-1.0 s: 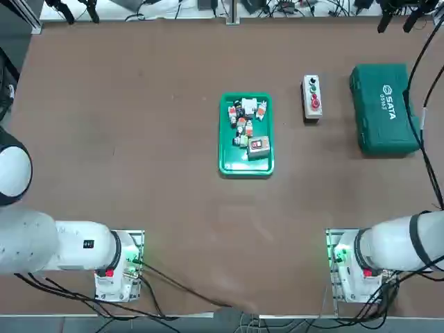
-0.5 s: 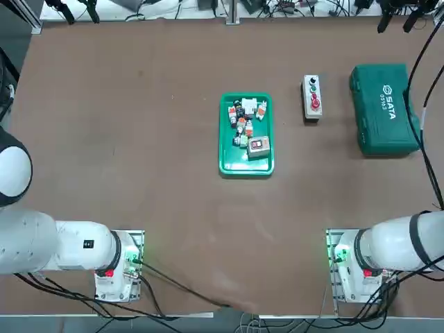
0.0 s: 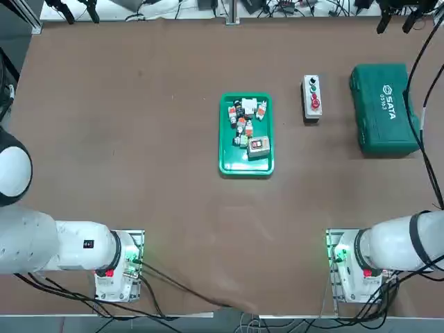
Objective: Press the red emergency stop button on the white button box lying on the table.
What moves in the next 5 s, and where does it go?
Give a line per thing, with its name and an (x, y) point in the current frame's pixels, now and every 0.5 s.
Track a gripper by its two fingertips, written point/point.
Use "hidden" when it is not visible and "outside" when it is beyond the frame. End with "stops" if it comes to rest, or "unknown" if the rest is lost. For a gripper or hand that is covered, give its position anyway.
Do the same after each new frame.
right gripper: (379, 33)/(405, 32) (376, 38)/(396, 39) (380, 41)/(388, 42) (367, 54)/(371, 54) (347, 70)/(351, 71) (324, 92)/(327, 92) (319, 96)/(323, 97) (315, 101)/(318, 102) stops

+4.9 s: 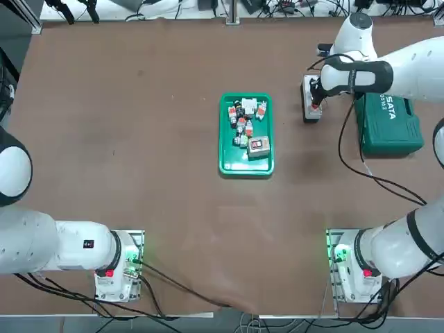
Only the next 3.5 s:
right gripper: (313, 104)/(316, 105) (313, 104)/(316, 105) (313, 105)/(316, 105) (314, 104)/(317, 105) (318, 97)/(324, 98) (327, 72)/(342, 73) (343, 43)/(365, 45) (366, 25)/(391, 26)

